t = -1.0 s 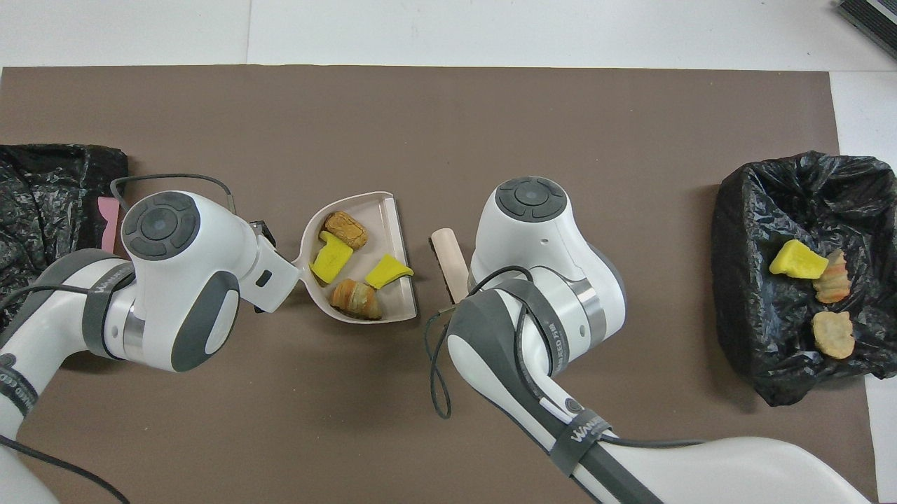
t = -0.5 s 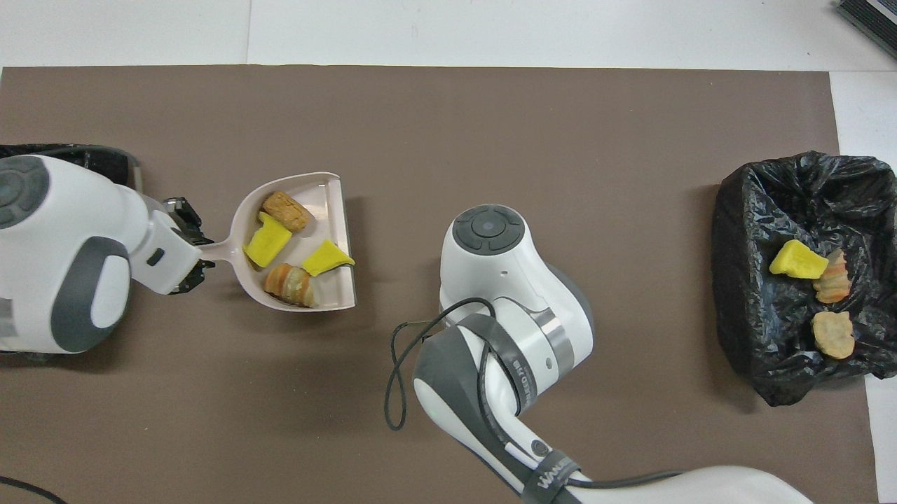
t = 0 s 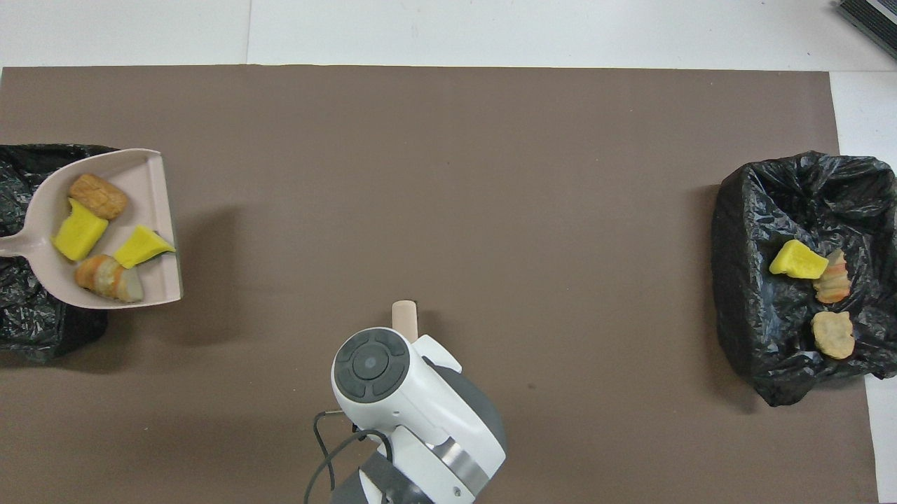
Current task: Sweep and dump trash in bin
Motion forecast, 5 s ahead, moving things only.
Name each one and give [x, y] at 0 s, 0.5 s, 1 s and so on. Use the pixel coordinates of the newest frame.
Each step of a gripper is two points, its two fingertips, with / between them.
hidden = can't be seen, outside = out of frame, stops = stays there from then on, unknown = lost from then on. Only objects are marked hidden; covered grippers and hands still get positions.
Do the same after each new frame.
beige dustpan: [92, 231] [3, 213] [0, 213] hidden hidden hidden hidden [70, 175] [161, 165] [254, 159] [328, 176]
beige hand brush: [408, 391] [401, 409] stops
brown bread piece: [98, 195] [0, 183] hidden [10, 203] [28, 199] [28, 199] [28, 199] [28, 199] hidden hidden [28, 199]
yellow wedge piece: [142, 246] [33, 229] [6, 230] [15, 252] [14, 246] [14, 246] [14, 246] [14, 246] hidden hidden [14, 246]
yellow block piece: [80, 231] hidden hidden hidden hidden hidden [0, 206] [0, 206] hidden hidden [0, 206]
striped croissant piece: [108, 277] [11, 266] hidden hidden hidden [0, 265] hidden hidden hidden hidden hidden
robot's left gripper: outside outside outside outside outside outside outside outside [99, 213]/[87, 197] [210, 219]/[193, 209] [312, 236]/[293, 231]
robot's right gripper: [416, 431]/[401, 431] [409, 446]/[395, 447] [433, 425]/[387, 426] [519, 333]/[459, 334] [603, 263]/[541, 264] [656, 237]/[596, 240] [677, 228]/[617, 228] [761, 204]/[699, 198] [824, 199]/[755, 190] [840, 221]/[770, 210] [857, 218]/[783, 212]

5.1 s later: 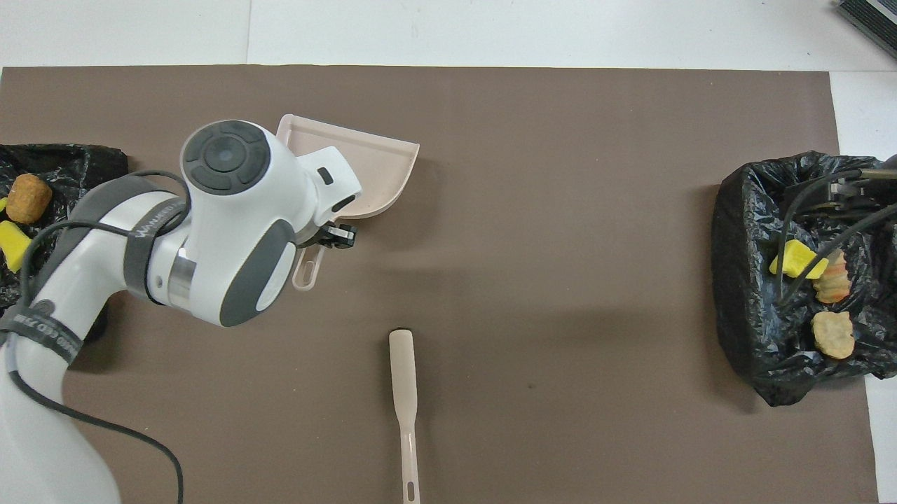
beige dustpan: [342, 179] [386, 200] [395, 210] [398, 217] [399, 222] stops
robot's left gripper: [329, 240]/[310, 236] [386, 251]/[368, 250] [399, 257]/[380, 256] [401, 262]/[383, 261] [400, 268]/[382, 267] [409, 266]/[361, 262] [331, 252]/[270, 241] [179, 242]/[103, 225] [71, 238]/outside [62, 241]/outside [66, 246]/outside
robot's right gripper: [857, 217]/[783, 211] [851, 216]/[777, 212] [848, 216]/[775, 212] [848, 216]/[774, 212] [848, 216]/[774, 212] [848, 216]/[774, 212] [848, 217]/[774, 212] [847, 225]/[773, 221] [848, 240]/[773, 236] stops

